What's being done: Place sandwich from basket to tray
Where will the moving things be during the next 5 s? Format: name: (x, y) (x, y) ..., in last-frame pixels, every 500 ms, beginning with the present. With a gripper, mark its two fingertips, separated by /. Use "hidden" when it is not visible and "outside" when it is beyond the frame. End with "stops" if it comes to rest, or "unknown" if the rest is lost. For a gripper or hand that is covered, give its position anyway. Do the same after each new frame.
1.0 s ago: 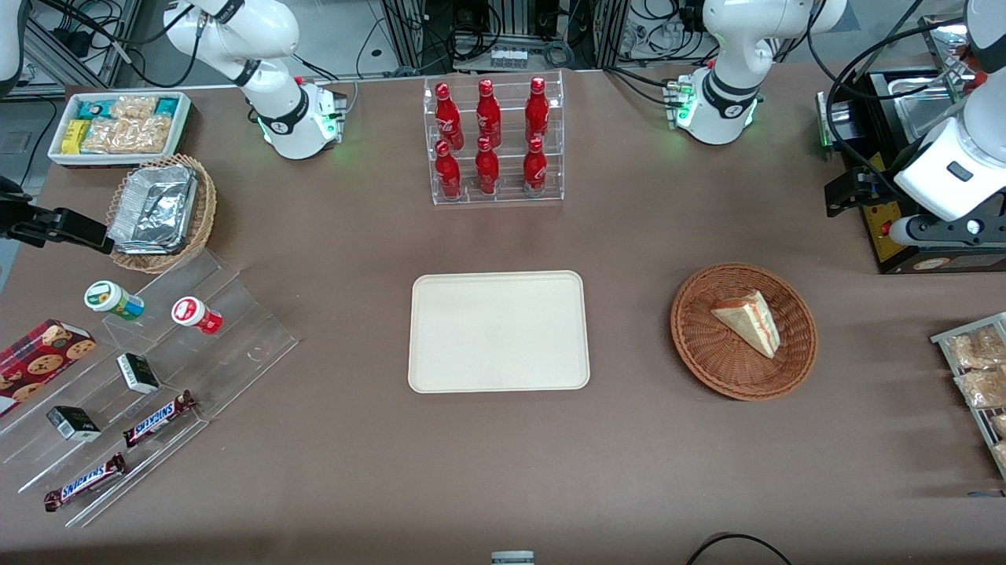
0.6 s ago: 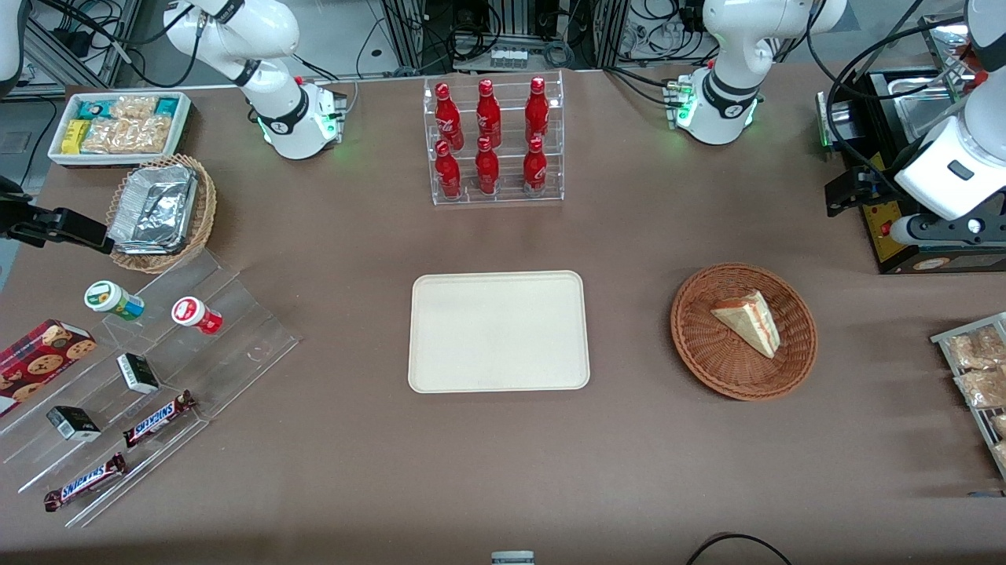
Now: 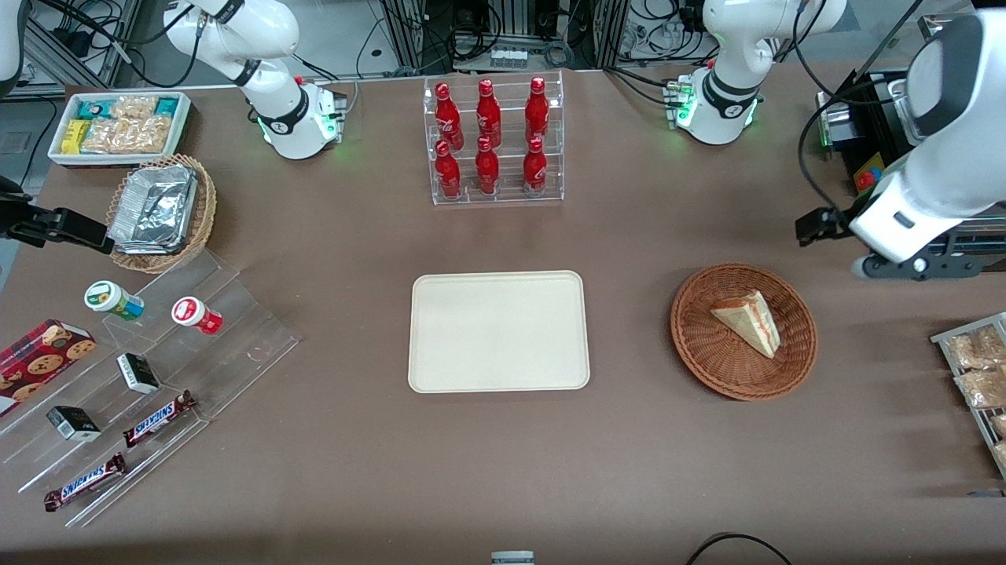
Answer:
triangular sandwich: (750, 322) (750, 322) (750, 322) (750, 322) (750, 322) (750, 322) (750, 322) (742, 321) (729, 321) (715, 320) (658, 320)
gripper: (803, 242)/(864, 241) (781, 280)/(832, 265) (764, 291)/(806, 270) (753, 298)/(790, 273) (747, 309)/(780, 283) (740, 320)/(771, 293) (735, 322)/(762, 297) (741, 315)/(750, 305) (761, 309)/(767, 304) (720, 294)/(728, 291) (656, 280)/(665, 280)

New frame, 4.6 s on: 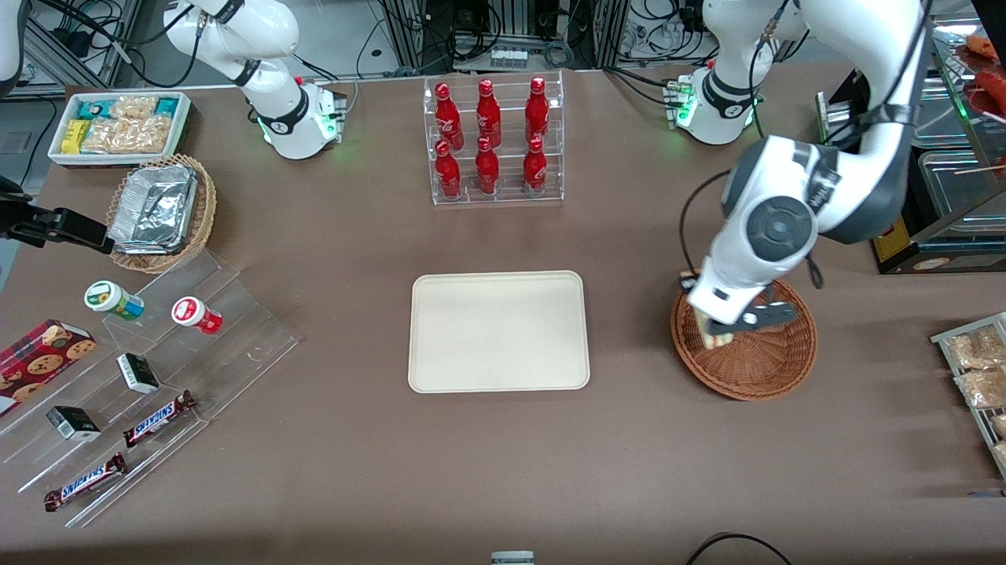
triangular sandwich: (712, 320) (640, 320) (573, 321) (548, 329) (523, 337) stops
gripper: (707, 289)/(716, 287) (634, 282)/(643, 282) (572, 296)/(581, 296) (530, 310)/(538, 310) (519, 318)/(526, 318) (518, 321)/(526, 321) (502, 320)/(538, 321) (494, 323)/(537, 324) (522, 332)/(570, 328) (595, 349)/(648, 339) (680, 317)/(738, 311)

